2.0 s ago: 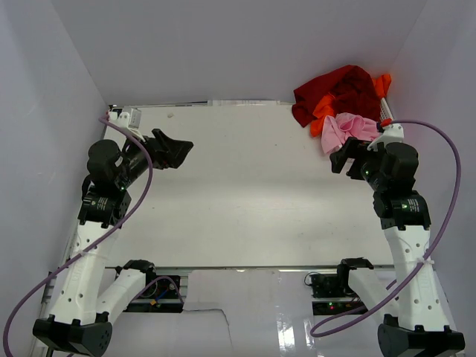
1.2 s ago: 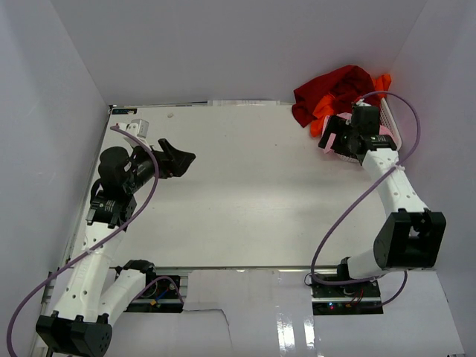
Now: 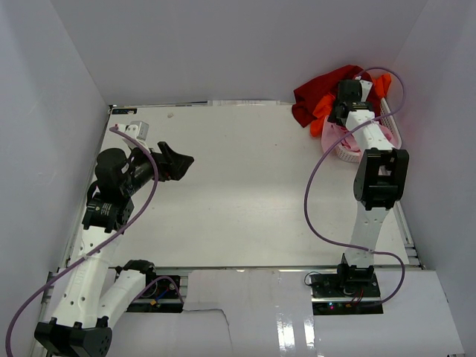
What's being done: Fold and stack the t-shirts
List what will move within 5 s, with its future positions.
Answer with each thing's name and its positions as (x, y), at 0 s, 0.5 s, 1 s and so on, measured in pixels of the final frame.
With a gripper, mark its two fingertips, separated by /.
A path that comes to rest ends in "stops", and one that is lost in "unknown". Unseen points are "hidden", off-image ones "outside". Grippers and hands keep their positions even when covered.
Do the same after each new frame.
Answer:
pink t-shirt: (357, 137) (357, 136) (348, 123) (303, 155) (269, 213) (263, 218) (271, 203) stops
robot's right gripper: (339, 122)/(357, 128) (352, 124)/(352, 124) (334, 74)/(334, 74) (294, 105)/(294, 105) (289, 125)/(289, 125) (296, 137)/(296, 137) (303, 132)/(329, 133) (263, 210)/(285, 200) (256, 248)/(271, 233) (251, 268)/(263, 251) (258, 255)/(258, 254)

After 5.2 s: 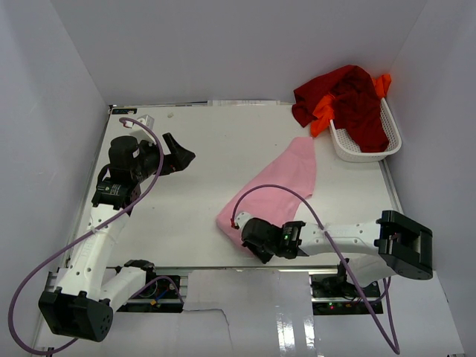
pink t-shirt: (271, 202) (272, 196) (275, 190) (277, 186) stops
robot's right gripper: (257, 253)/(257, 253) (254, 213)/(254, 213) (263, 170)/(263, 170) (264, 163)/(280, 159) (266, 194)/(280, 186) (270, 189)/(282, 183) (263, 186)/(275, 179) (259, 184)/(268, 178) (246, 165)/(249, 163) (229, 162)/(241, 156) (248, 162)/(265, 152)

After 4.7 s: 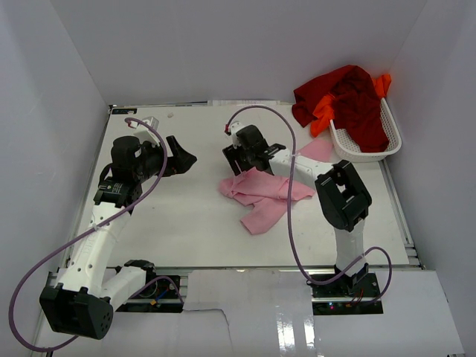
robot's right gripper: (233, 167)/(247, 158) (252, 160)/(271, 149) (255, 178)/(270, 168) (244, 178)/(258, 168) (235, 172)/(249, 162) (223, 163)/(238, 147) (221, 150)/(237, 137) (223, 161)/(240, 151) (224, 165)/(240, 156) (223, 160)/(239, 153) (225, 156)/(240, 151)

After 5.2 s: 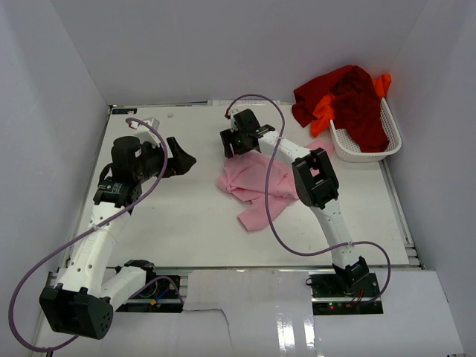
pink t-shirt: (271, 179) (271, 179) (271, 179) (271, 179) (274, 174) (280, 160) (282, 160) (284, 161) (285, 162) (288, 163) (290, 162)
robot's left gripper: (175, 161)/(195, 159) (175, 161)/(195, 159) (175, 161)/(195, 159) (175, 161)/(195, 159) (177, 160)/(196, 159) (201, 155)/(214, 162) (247, 138)/(254, 152) (256, 130)/(257, 143) (259, 149)/(259, 149) (255, 146)/(255, 146) (222, 130)/(222, 130)
robot's right gripper: (227, 155)/(240, 150) (235, 152)/(239, 151) (229, 154)/(244, 148) (235, 152)/(236, 151) (244, 152)/(244, 152) (265, 97)/(266, 97) (277, 102)/(277, 102) (279, 105)/(279, 105) (282, 104)/(282, 104) (285, 106)/(285, 106) (292, 104)/(292, 104)

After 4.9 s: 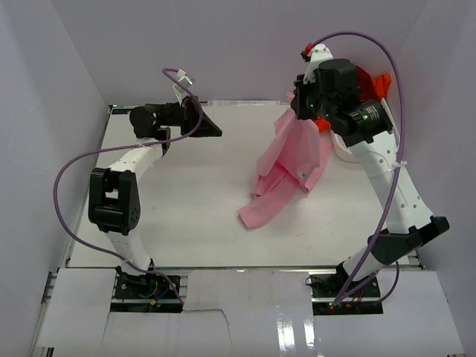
pink t-shirt: (290, 162) (291, 162) (293, 162) (293, 162) (293, 162) (290, 161) (286, 159) (283, 153) (279, 209) (264, 226) (257, 206)
robot's left gripper: (222, 134)/(222, 134) (225, 104)/(225, 104) (249, 131)/(253, 142) (259, 132)/(256, 148) (276, 148)/(268, 162) (278, 161)/(278, 161) (267, 135)/(267, 135) (237, 115)/(237, 115) (258, 158)/(258, 158) (259, 176)/(259, 176) (252, 142)/(266, 153)
robot's right gripper: (293, 104)/(293, 104) (290, 102)/(290, 102) (297, 101)/(297, 101) (297, 102)/(297, 102) (295, 102)/(295, 102) (295, 103)/(295, 103) (290, 98)/(290, 98) (374, 122)/(374, 122) (324, 120)/(324, 120) (294, 141)/(294, 141) (295, 135)/(295, 135)

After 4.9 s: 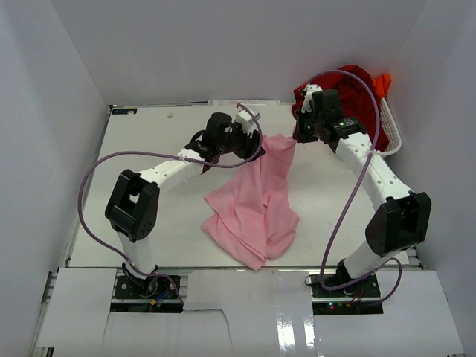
pink t-shirt: (257, 206) (260, 205) (260, 205) (260, 205) (260, 205) (258, 200) (255, 192) (252, 184) (254, 170) (263, 152) (267, 148)
robot's left gripper: (254, 144)/(264, 152) (213, 148)/(227, 153) (204, 178)/(216, 178) (198, 187)/(212, 188) (201, 192)/(212, 192) (206, 195)/(215, 195) (213, 196)/(213, 196) (207, 165)/(207, 165) (184, 108)/(184, 108) (182, 138)/(182, 138) (184, 131)/(184, 131)
robot's right gripper: (295, 136)/(295, 136) (298, 133)/(298, 133) (296, 133)/(296, 133) (295, 133)/(295, 133) (296, 132)/(296, 132) (296, 132)/(296, 132) (295, 132)/(296, 132) (296, 134)/(296, 134) (320, 86)/(320, 86) (323, 82)/(323, 81) (322, 64)/(323, 64)

